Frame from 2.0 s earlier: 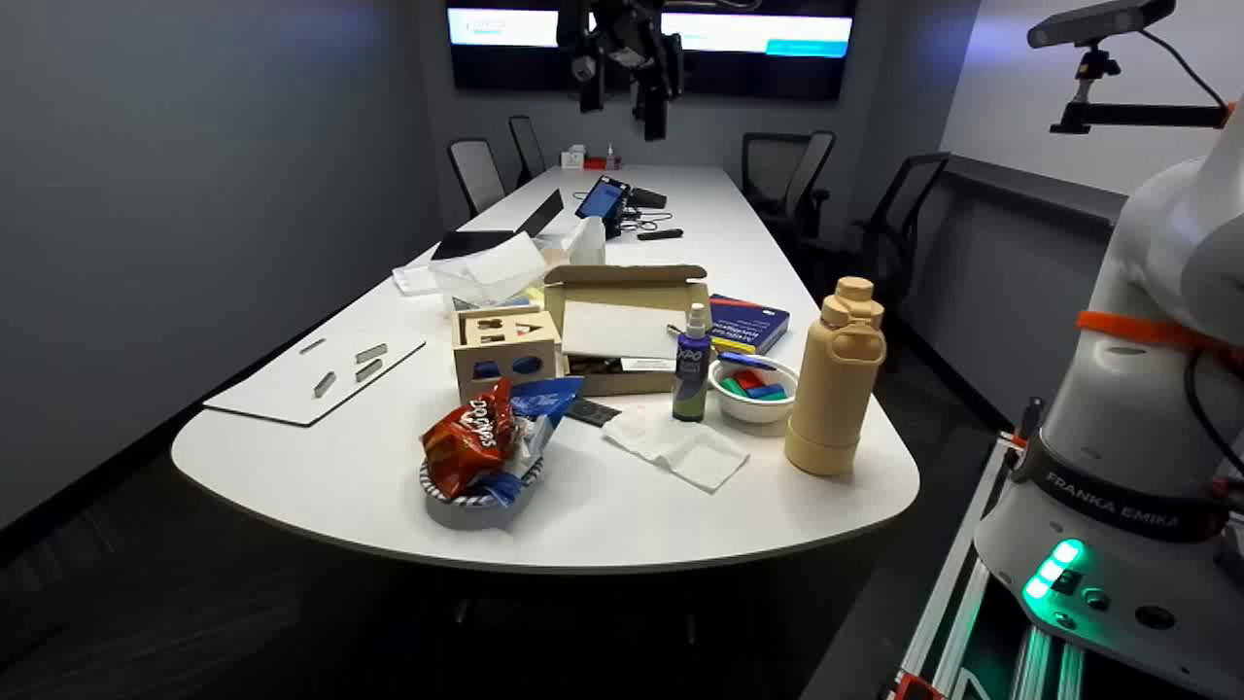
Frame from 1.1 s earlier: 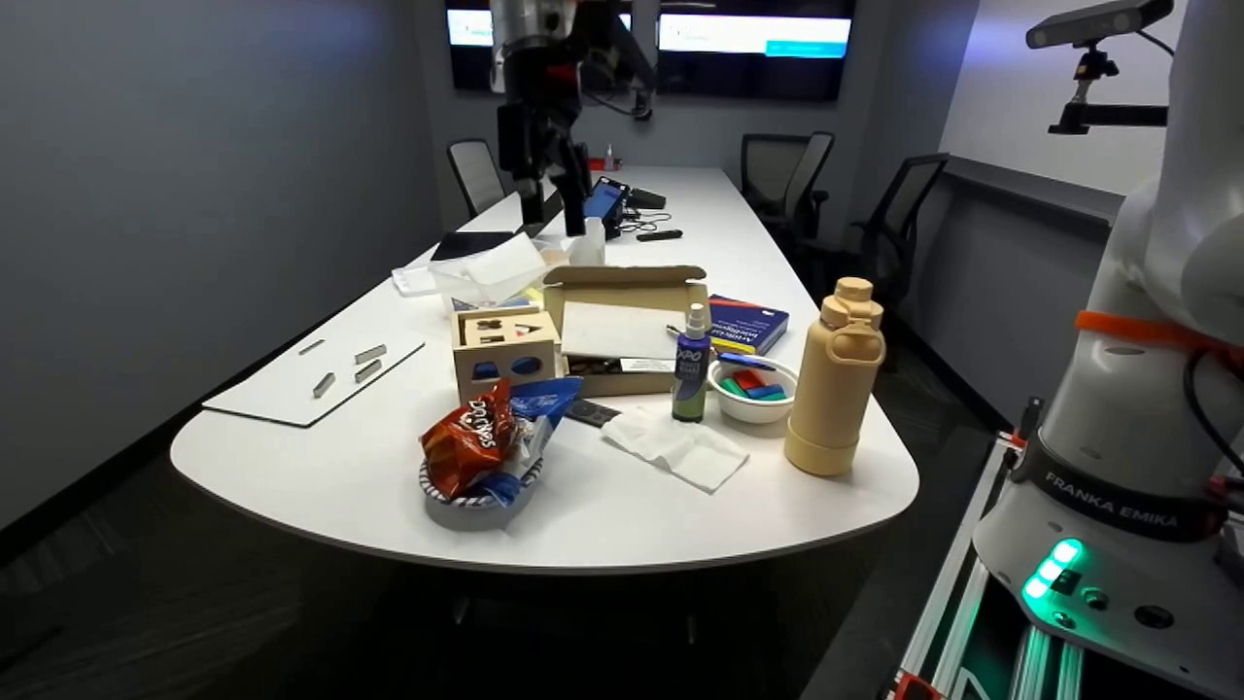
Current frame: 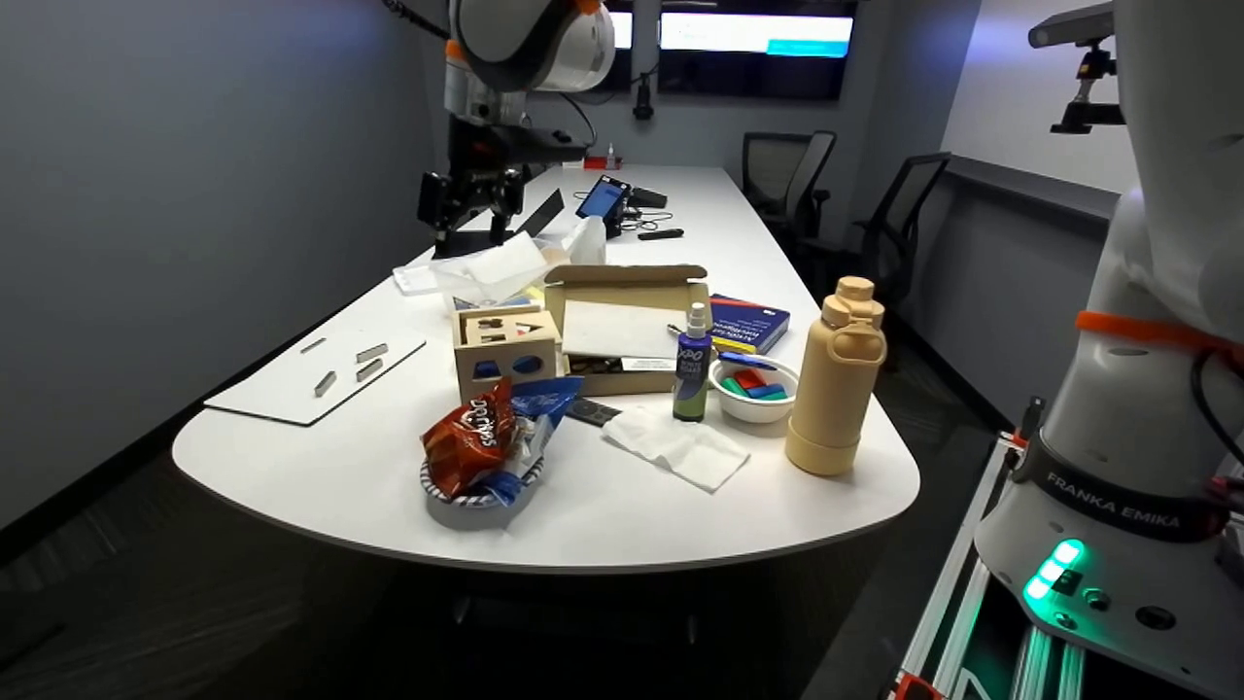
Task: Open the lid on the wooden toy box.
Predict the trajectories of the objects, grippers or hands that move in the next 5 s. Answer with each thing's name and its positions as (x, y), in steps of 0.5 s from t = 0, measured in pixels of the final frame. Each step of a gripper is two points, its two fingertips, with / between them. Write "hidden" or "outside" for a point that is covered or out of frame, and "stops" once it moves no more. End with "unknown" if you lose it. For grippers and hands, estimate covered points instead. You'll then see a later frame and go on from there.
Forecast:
gripper: (494, 244)/(446, 256) (543, 267)/(495, 292) (549, 302)/(501, 331) (539, 300)/(491, 326) (543, 303)/(495, 329) (538, 301)/(491, 328) (539, 304)/(494, 332) (541, 306)/(496, 334) (545, 307)/(500, 336) stops

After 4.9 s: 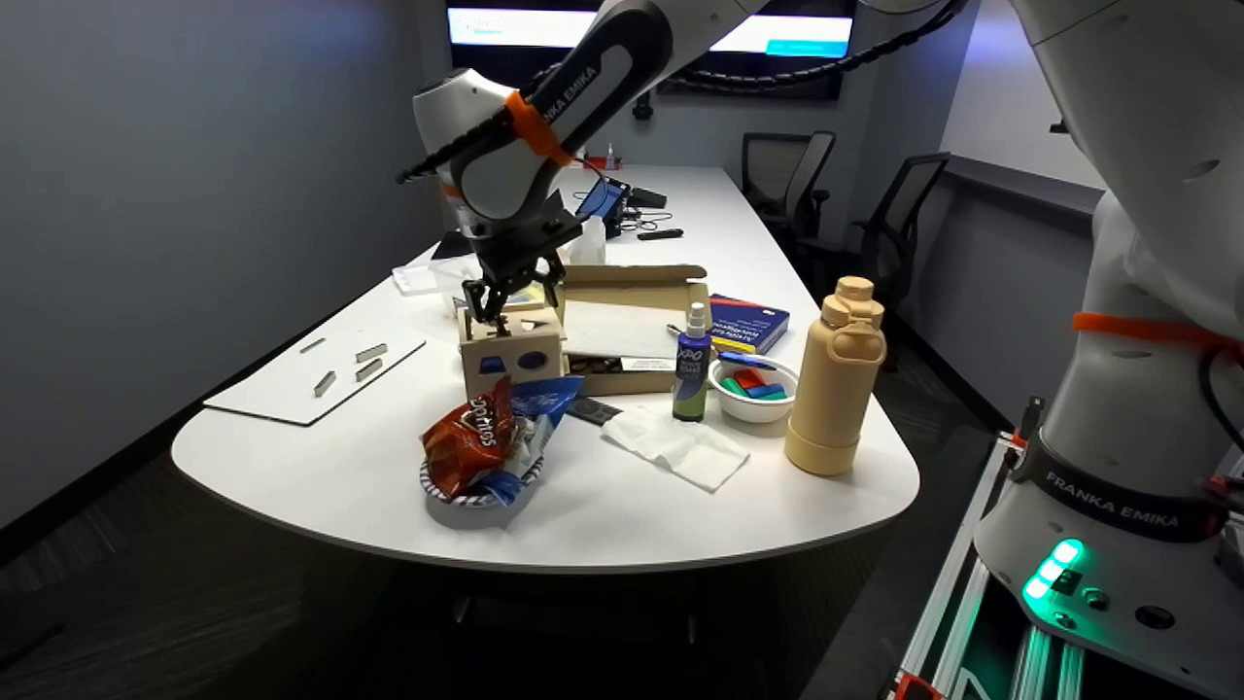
wooden shape-sorter lid: (513, 323) (520, 321) (530, 319) (539, 317) (544, 315) (544, 315) (544, 315) (544, 315) (547, 314) stops
gripper: (552, 304)/(507, 332) (562, 300)/(517, 328) (571, 297)/(526, 325) (580, 295)/(535, 322) (593, 288)/(548, 314) (597, 290)/(552, 316) (587, 292)/(540, 318) (583, 298)/(536, 324) (583, 300)/(536, 326) (589, 298)/(543, 323) (598, 297)/(551, 320)

